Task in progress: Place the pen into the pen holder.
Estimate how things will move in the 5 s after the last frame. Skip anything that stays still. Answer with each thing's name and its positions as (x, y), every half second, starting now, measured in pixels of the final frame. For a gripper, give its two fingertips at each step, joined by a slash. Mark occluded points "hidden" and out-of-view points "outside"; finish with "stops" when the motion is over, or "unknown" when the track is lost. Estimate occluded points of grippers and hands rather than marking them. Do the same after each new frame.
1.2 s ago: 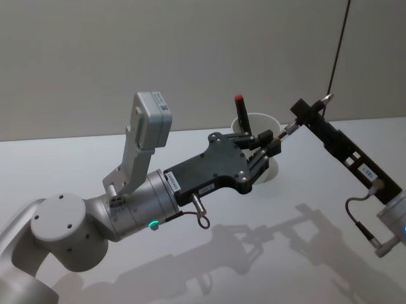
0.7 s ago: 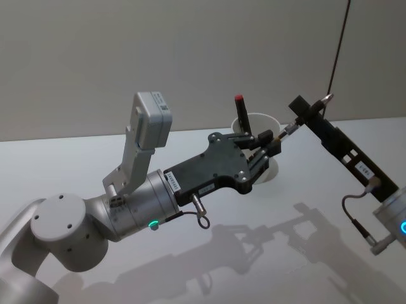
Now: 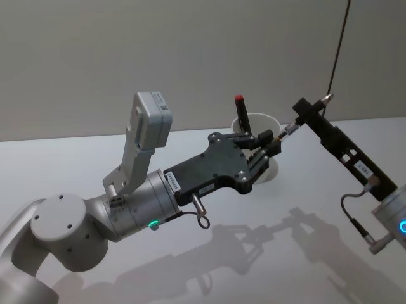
black and clear pen: (291, 130) (292, 131) (292, 131) (292, 130) (298, 121) (308, 92) (296, 78) (274, 79) (259, 100) (259, 130) (262, 135)
robot's left gripper: (272, 139)/(278, 145) (272, 139)/(277, 145) (270, 132)/(285, 150) (263, 124)/(292, 159) stops
robot's right gripper: (301, 102)/(306, 106) (303, 104)/(306, 106) (303, 104)/(306, 106) (303, 104)/(306, 105) (309, 90)/(312, 91) (314, 65)/(318, 64) (297, 49)/(302, 47) (269, 56)/(274, 53) (251, 74)/(256, 71) (243, 86)/(255, 79) (235, 93)/(261, 77)

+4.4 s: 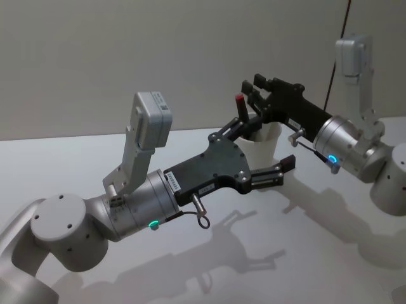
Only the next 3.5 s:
black and clear pen: (259, 129) (262, 134) (265, 139) stops
robot's left gripper: (262, 123)/(293, 161) (262, 123)/(293, 161) (262, 123)/(293, 161) (262, 123)/(293, 161) (257, 122)/(289, 158) (232, 116)/(267, 147) (204, 112)/(242, 137) (176, 108)/(216, 130)
robot's right gripper: (245, 84)/(254, 79) (236, 92)/(259, 78) (233, 92)/(266, 73) (251, 87)/(285, 70) (264, 91)/(299, 74) (279, 110)/(317, 94) (299, 129)/(340, 115) (312, 140)/(355, 127)

